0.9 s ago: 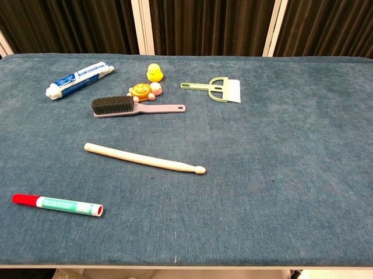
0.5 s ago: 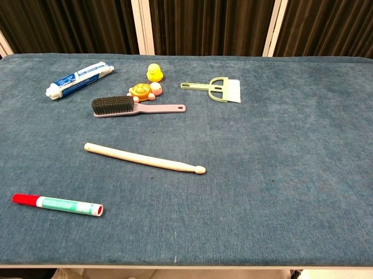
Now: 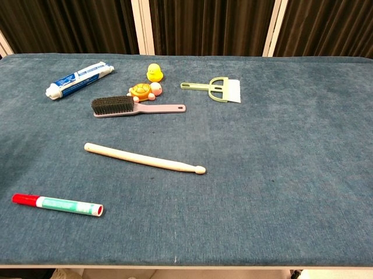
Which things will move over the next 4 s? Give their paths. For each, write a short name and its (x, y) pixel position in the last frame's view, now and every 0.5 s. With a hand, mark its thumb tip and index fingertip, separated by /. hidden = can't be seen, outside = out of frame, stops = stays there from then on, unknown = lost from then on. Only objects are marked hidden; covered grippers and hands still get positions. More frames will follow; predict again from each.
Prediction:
left robot hand: outside outside (114, 166)/(130, 138) (135, 164)/(143, 146) (136, 155)/(138, 144) (129, 156)/(128, 148) (125, 157)/(125, 150) (123, 158)/(122, 151) (121, 156)/(119, 149)

